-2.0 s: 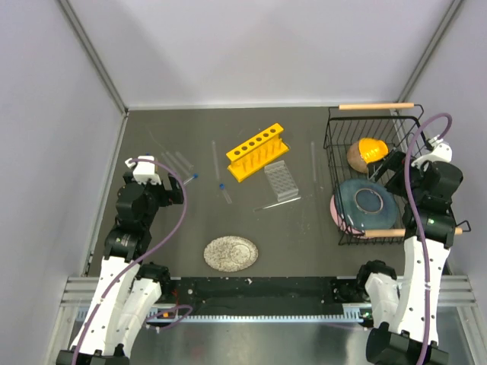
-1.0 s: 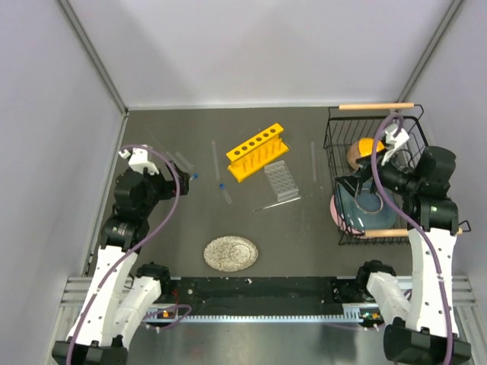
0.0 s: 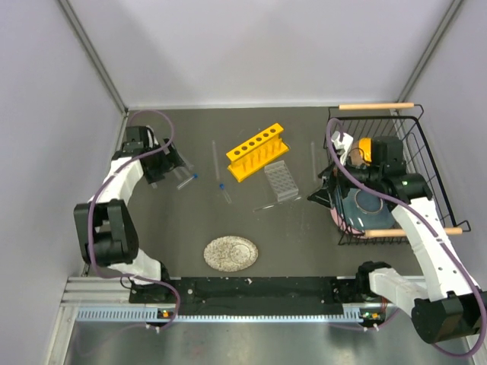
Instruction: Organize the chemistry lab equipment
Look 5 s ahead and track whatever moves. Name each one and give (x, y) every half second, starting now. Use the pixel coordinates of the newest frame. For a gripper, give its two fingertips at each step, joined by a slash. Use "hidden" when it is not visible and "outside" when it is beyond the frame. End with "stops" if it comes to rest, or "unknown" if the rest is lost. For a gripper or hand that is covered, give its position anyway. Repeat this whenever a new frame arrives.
short clear glass test tube: (184, 160) (184, 160) (184, 160) (184, 160) (184, 160) (184, 160) (184, 160) (185, 160) (188, 159) (197, 162) (224, 169)
robot's left gripper: (165, 177)/(184, 165) (163, 170)/(179, 163) (171, 161)/(180, 157) (178, 157)/(185, 153) (181, 162)/(188, 158) (183, 161)/(190, 158) (185, 163)/(192, 160) (191, 164)/(195, 162) (193, 164)/(197, 163) (193, 164)/(197, 162) (227, 172)/(230, 173)
robot's right gripper: (307, 196)/(318, 176) (306, 196)/(317, 177) (305, 197)/(317, 178) (305, 199)/(316, 180) (305, 199)/(316, 180) (305, 200)/(316, 181) (305, 200)/(316, 181) (305, 200)/(317, 181) (306, 200)/(317, 181) (306, 195)/(316, 175) (300, 185)/(304, 164)

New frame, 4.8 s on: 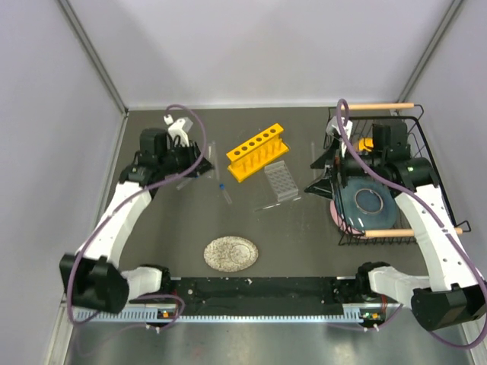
short clear glass test tube: (209, 162) (253, 185) (274, 183) (280, 180) (281, 178) (279, 160) (280, 140) (279, 132) stops
robot's left gripper: (210, 166)/(214, 166) (251, 186)/(254, 188) (277, 191)/(281, 193) (280, 191)/(284, 193) (270, 183)/(286, 194) (209, 171)/(234, 176) (192, 191)/(217, 193) stops
robot's right gripper: (303, 188)/(310, 167) (294, 180)/(296, 162) (277, 181)/(283, 174) (278, 175)/(281, 174) (279, 172)/(280, 171) (280, 151)/(282, 149) (272, 127)/(275, 125) (274, 118)/(277, 116) (275, 117)/(278, 115) (276, 120)/(279, 118) (277, 127)/(280, 125)

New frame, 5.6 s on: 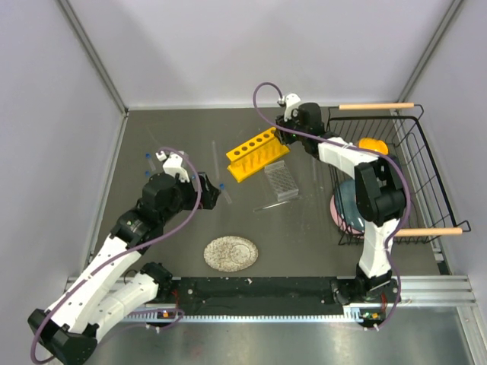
long clear glass test tube: (314, 162) (314, 162) (314, 162) (314, 162) (314, 162) (313, 162) (312, 162) (310, 160) (303, 144) (282, 166) (274, 179)
robot's left gripper: (195, 189)/(219, 190) (194, 191)/(217, 192) (188, 197)/(211, 198) (185, 204)/(208, 204) (185, 204)/(209, 205) (186, 205)/(210, 205) (187, 203)/(211, 203) (199, 201)/(220, 200) (222, 194)/(237, 190) (246, 167)/(256, 157) (253, 169)/(262, 158)
robot's right gripper: (276, 134)/(281, 131) (277, 138)/(293, 125) (288, 159)/(309, 147) (297, 171)/(314, 164) (306, 171)/(317, 167) (309, 174)/(316, 172) (305, 175)/(310, 174) (305, 174)/(308, 174) (306, 159)/(309, 159) (288, 183)/(290, 182) (281, 194)/(283, 192)

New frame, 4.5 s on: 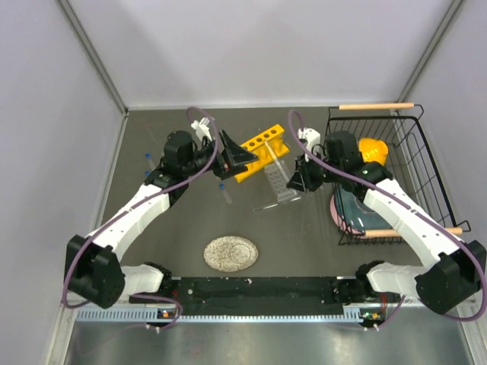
long clear glass test tube: (280, 167) (273, 180) (269, 186) (269, 188) (267, 186) (261, 156) (271, 129) (274, 130) (273, 133) (273, 135) (274, 139)
robot's left gripper: (247, 167)/(257, 157) (253, 168)/(262, 159) (251, 172)/(259, 166) (255, 172)/(258, 171) (253, 171)/(255, 170) (248, 140)/(251, 139) (263, 110)/(267, 110) (268, 114)/(272, 115) (267, 118)/(272, 119) (269, 120)/(273, 121) (271, 128)/(275, 129)
robot's right gripper: (288, 184)/(290, 183) (281, 194)/(283, 192) (278, 200)/(279, 198) (277, 202)/(279, 200) (282, 208)/(291, 190) (323, 165)/(340, 143) (329, 175)/(346, 159) stops

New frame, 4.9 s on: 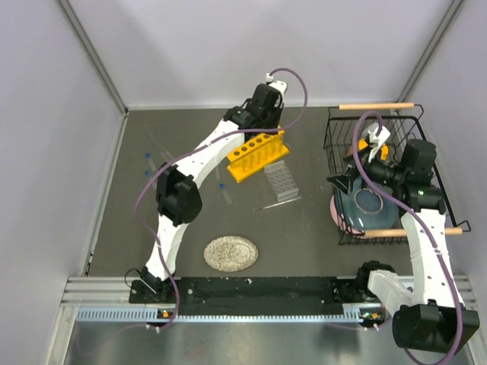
long clear glass test tube: (215, 160) (215, 160) (215, 160) (215, 160) (215, 160) (215, 160) (214, 160) (209, 158) (213, 149) (238, 149) (253, 153)
robot's left gripper: (270, 126)/(275, 127) (266, 134)/(277, 138) (253, 122)/(276, 129) (202, 139)/(228, 138) (200, 161)/(222, 159) (207, 170)/(221, 169) (212, 173)/(218, 172) (208, 174)/(211, 174) (209, 167)/(212, 167) (239, 169)/(241, 169) (255, 174)/(257, 174)
robot's right gripper: (328, 176)/(344, 159) (328, 176)/(344, 159) (326, 179)/(341, 162) (324, 184)/(336, 165) (323, 190)/(333, 172) (317, 197)/(325, 177) (312, 200)/(320, 179) (291, 208)/(294, 188) (272, 194)/(274, 176) (251, 168)/(261, 160) (250, 158)/(258, 155)

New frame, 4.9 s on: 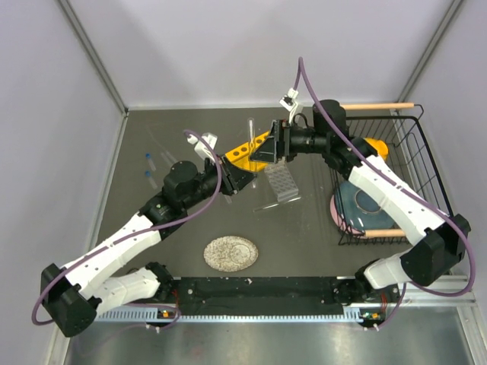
long clear glass test tube: (253, 153) (257, 155) (260, 157) (270, 175) (272, 183) (273, 187) (271, 188) (264, 187) (260, 164) (264, 143) (267, 141)
robot's left gripper: (254, 174)/(257, 174) (259, 176)/(261, 176) (252, 177)/(267, 178) (232, 163)/(246, 162) (254, 167)/(262, 165) (263, 166)/(270, 166) (264, 171)/(267, 171) (255, 171)/(258, 172) (253, 147)/(257, 148) (260, 123)/(264, 125) (264, 122)/(268, 123)
robot's right gripper: (249, 158)/(259, 155) (251, 163)/(253, 163) (254, 165)/(256, 165) (266, 184)/(268, 182) (269, 191)/(270, 189) (268, 196)/(269, 194) (268, 197)/(268, 195) (271, 208)/(276, 188) (309, 179)/(320, 155) (322, 184)/(332, 168) (322, 183)/(333, 166)

